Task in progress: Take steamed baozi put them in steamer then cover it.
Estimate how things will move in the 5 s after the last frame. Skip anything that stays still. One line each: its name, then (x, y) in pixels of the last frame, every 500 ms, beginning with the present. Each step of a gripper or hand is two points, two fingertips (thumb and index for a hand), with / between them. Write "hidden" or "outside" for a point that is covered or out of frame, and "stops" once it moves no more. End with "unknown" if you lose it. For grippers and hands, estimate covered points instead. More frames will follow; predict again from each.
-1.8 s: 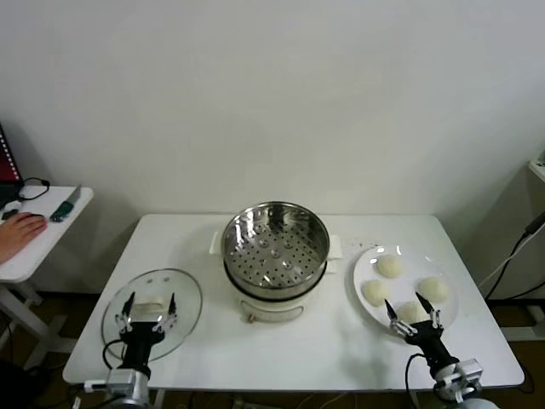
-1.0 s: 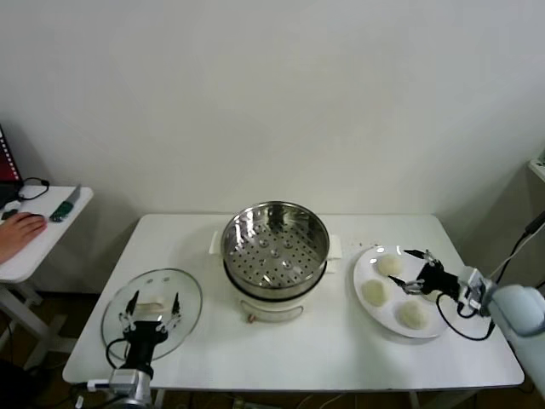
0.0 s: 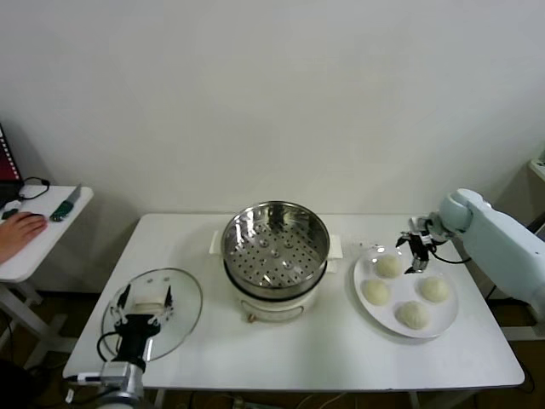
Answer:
white baozi: (389, 266) (389, 266) (389, 265) (390, 257) (377, 222) (347, 208) (314, 219) (281, 230) (275, 232) stops
robot's left gripper: (129, 286)/(168, 287) (128, 285)/(167, 286) (127, 286)/(166, 287) (125, 289)/(164, 290) (126, 292)/(165, 293) (131, 296)/(170, 297) (126, 299)/(165, 300) stops
robot's right gripper: (395, 247)/(403, 273) (390, 251)/(398, 277) (385, 255)/(393, 278) (387, 249)/(394, 270) (368, 202)/(382, 222) (313, 187)/(337, 202) (270, 211)/(297, 216) (261, 230)/(287, 231) (262, 227)/(292, 228) (290, 201)/(319, 213) (354, 220)/(368, 247)

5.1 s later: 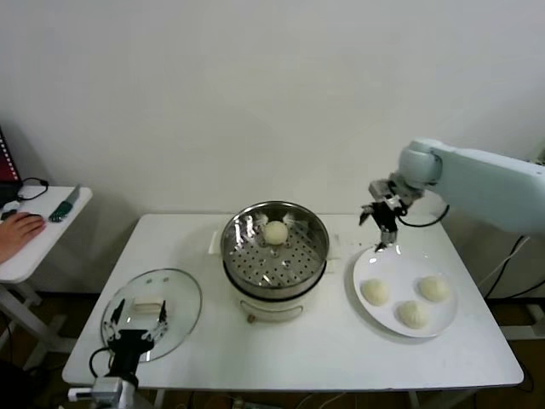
white baozi: (376, 291) (376, 291) (375, 291) (374, 290) (371, 271) (349, 217) (286, 209) (257, 243) (255, 251) (254, 259) (254, 259)
human hand: (16, 215)/(30, 213) (16, 215)/(32, 213) (16, 215)/(32, 213) (16, 215)/(31, 213) (8, 217)/(21, 214) stops
robot's left gripper: (123, 300)/(162, 301) (123, 302)/(163, 304) (124, 305)/(163, 306) (123, 306)/(162, 307) (128, 307)/(167, 309) (137, 303)/(175, 306) (142, 301)/(180, 305) (140, 301)/(178, 305) (139, 302)/(178, 305) (137, 302)/(176, 304) (135, 301)/(174, 303)
robot's right gripper: (366, 234)/(379, 262) (380, 272)/(389, 299) (374, 278)/(381, 305) (371, 279)/(377, 302) (369, 256)/(374, 276) (340, 202)/(343, 223) (279, 204)/(281, 226) (255, 237)/(259, 259) (252, 241)/(257, 267) (279, 223)/(286, 249) (359, 230)/(371, 258)

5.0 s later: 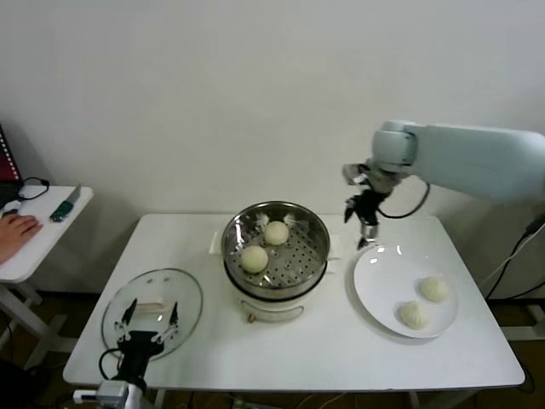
white baozi: (414, 314) (414, 314) (414, 314) (413, 314) (405, 299) (385, 262) (365, 224) (324, 238) (287, 261) (286, 266) (284, 271)
human hand: (6, 217)/(20, 215) (7, 216)/(21, 213) (8, 216)/(24, 212) (11, 216)/(28, 213) (13, 216)/(31, 214) stops
robot's left gripper: (135, 301)/(174, 303) (131, 303)/(170, 306) (128, 306)/(168, 308) (128, 308)/(167, 309) (128, 308)/(167, 310) (130, 308)/(169, 310) (133, 306)/(172, 308) (126, 310)/(165, 312) (123, 317)/(162, 318) stops
robot's right gripper: (354, 228)/(366, 256) (399, 269)/(413, 298) (407, 293)/(421, 322) (408, 301)/(422, 328) (406, 305)/(419, 328) (396, 280)/(412, 301) (356, 215)/(380, 229) (293, 227)/(320, 231) (272, 267)/(299, 266) (266, 273)/(299, 270) (278, 236)/(311, 243)

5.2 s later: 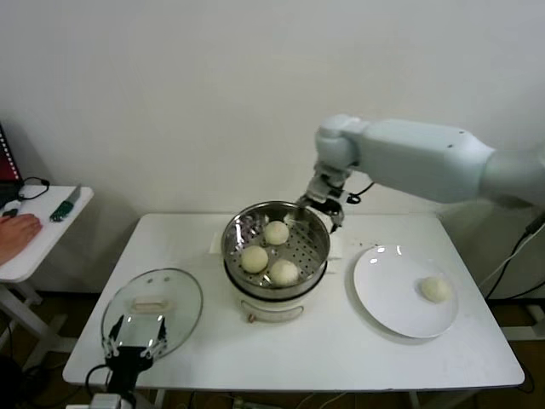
white baozi: (434, 289) (434, 289) (434, 289) (434, 289) (433, 286) (433, 283) (380, 253) (328, 223) (304, 225) (301, 242) (301, 247)
human hand: (10, 216)/(34, 216) (10, 217)/(34, 216) (10, 217)/(33, 216) (10, 217)/(32, 216) (8, 216)/(26, 214) (6, 216)/(20, 212) stops
robot's left gripper: (122, 317)/(162, 318) (120, 315)/(160, 316) (117, 316)/(158, 316) (116, 318)/(157, 318) (117, 320)/(157, 320) (117, 322)/(157, 321) (129, 314)/(169, 315) (144, 312)/(183, 316) stops
robot's right gripper: (302, 218)/(330, 235) (381, 224)/(395, 252) (421, 256)/(431, 284) (425, 273)/(436, 300) (427, 276)/(437, 302) (427, 274)/(435, 295) (390, 226)/(395, 246) (324, 195)/(327, 216) (298, 217)/(301, 238) (299, 237)/(303, 259) (300, 231)/(306, 257)

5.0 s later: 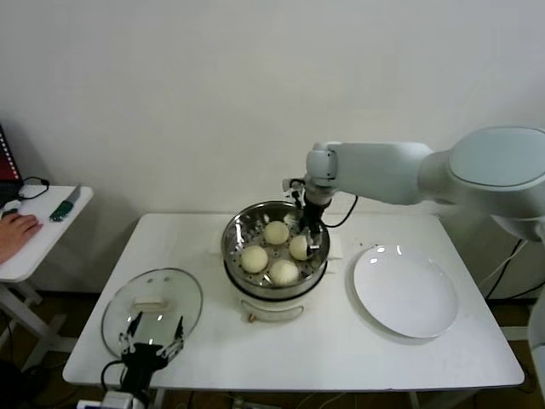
glass lid with white handle: (152, 315) (152, 315) (152, 315) (152, 315) (152, 315) (152, 315) (151, 315) (151, 314) (150, 312) (142, 307) (129, 288)
robot's left gripper: (142, 313)/(180, 318) (133, 307)/(172, 310) (128, 299)/(168, 303) (119, 292)/(159, 300) (124, 290)/(150, 309) (138, 290)/(150, 312) (142, 282)/(149, 303) (142, 273)/(148, 294) (146, 276)/(150, 288) (144, 278)/(144, 280) (121, 260)/(122, 262)
robot's right gripper: (300, 231)/(306, 257) (294, 200)/(295, 227) (303, 174)/(292, 200) (334, 179)/(312, 199) (383, 210)/(354, 220) (410, 248)/(380, 254) (419, 261)/(387, 266) (416, 266)/(385, 271) (411, 270)/(380, 275) (410, 269)/(380, 275) (410, 263)/(380, 271)

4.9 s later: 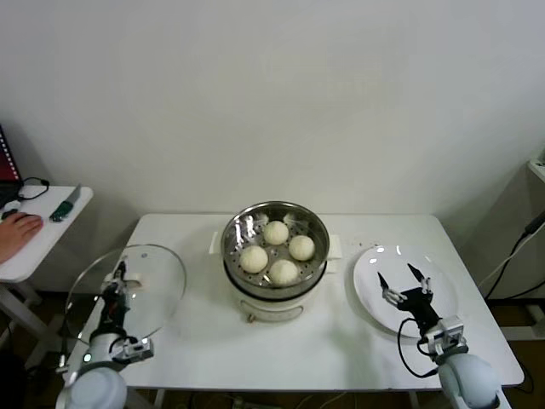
glass lid with white handle: (126, 296) (140, 255) (190, 239) (240, 237) (272, 243) stops
human hand: (9, 216)/(26, 214) (9, 215)/(26, 211) (6, 208)/(22, 206) (3, 203)/(19, 203) outside outside outside outside outside (15, 210)/(29, 216) (5, 216)/(20, 212)
robot's left gripper: (126, 265)/(127, 267) (120, 226)/(121, 228) (180, 199)/(181, 201) (234, 201)/(235, 203) (266, 208)/(266, 210) (272, 211)/(272, 213) (273, 211)/(273, 214) (273, 213)/(273, 215) (272, 208)/(273, 219) (261, 204)/(265, 229) (226, 208)/(241, 233)
robot's right gripper: (411, 265)/(380, 272) (406, 258)/(376, 267) (404, 256)/(374, 264) (410, 258)/(380, 266) (414, 261)/(384, 269) (414, 262)/(383, 269) (412, 263)/(382, 270) stops

